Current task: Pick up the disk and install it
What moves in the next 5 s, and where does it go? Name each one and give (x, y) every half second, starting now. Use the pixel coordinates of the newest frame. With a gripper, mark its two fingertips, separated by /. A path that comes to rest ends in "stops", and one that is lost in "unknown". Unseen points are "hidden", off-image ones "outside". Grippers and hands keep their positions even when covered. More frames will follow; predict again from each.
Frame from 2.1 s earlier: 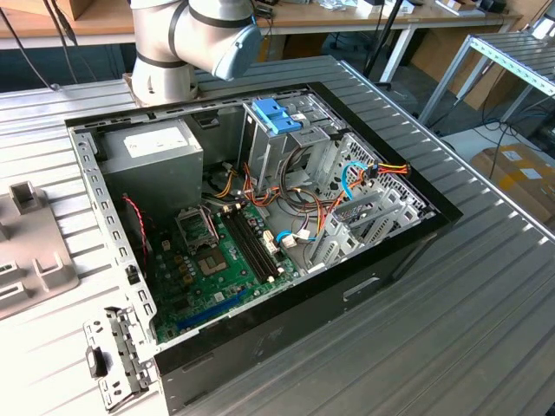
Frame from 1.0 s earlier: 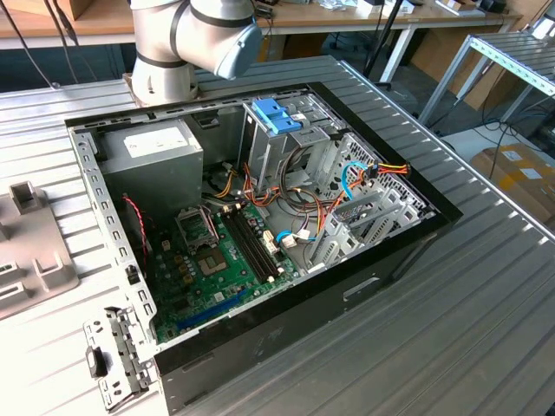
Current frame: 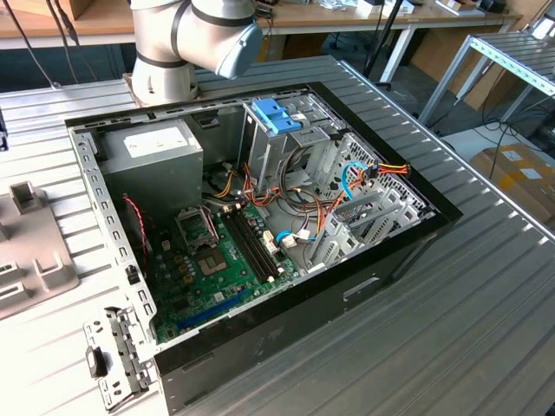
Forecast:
hard disk in blue caddy: (3, 130) (4, 123) (6, 114) (8, 106) (9, 99) (11, 93) (13, 92) (15, 90) (17, 89) (19, 87) (22, 87)

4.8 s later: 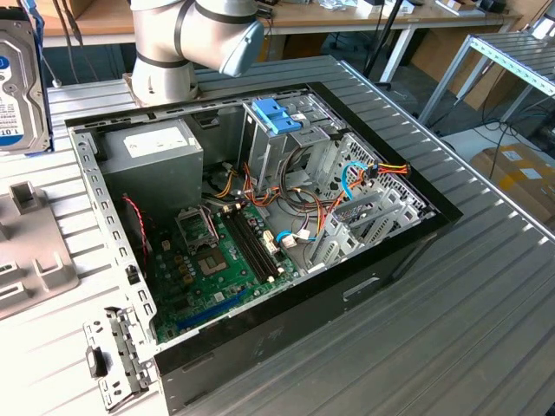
hard disk in blue caddy: (21, 87) (23, 87) (24, 87) (26, 88) (28, 88) (30, 89) (32, 89) (34, 91) (36, 92) (39, 95) (42, 97)

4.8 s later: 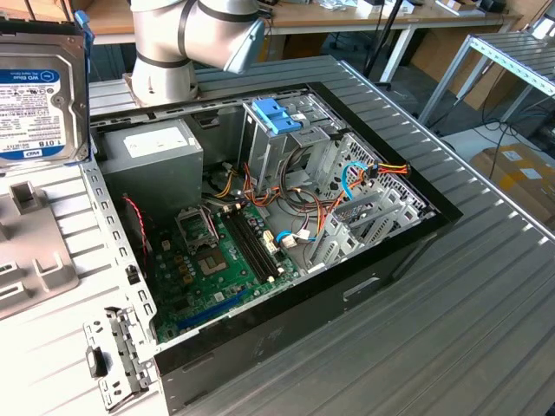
hard disk in blue caddy: (41, 96) (43, 99) (45, 101) (48, 103) (50, 106) (53, 108) (56, 111) (60, 115) (64, 118) (68, 122) (72, 124)
gripper: outside outside/(2, 91) (1, 72)/(9, 94) (5, 74)/(14, 96) (10, 76)/(19, 98) (16, 78)/(25, 101) (21, 80)/(30, 103) (26, 83)/(36, 105) (33, 86)/(43, 108) (42, 89)/(52, 112) (47, 92)/(57, 115)

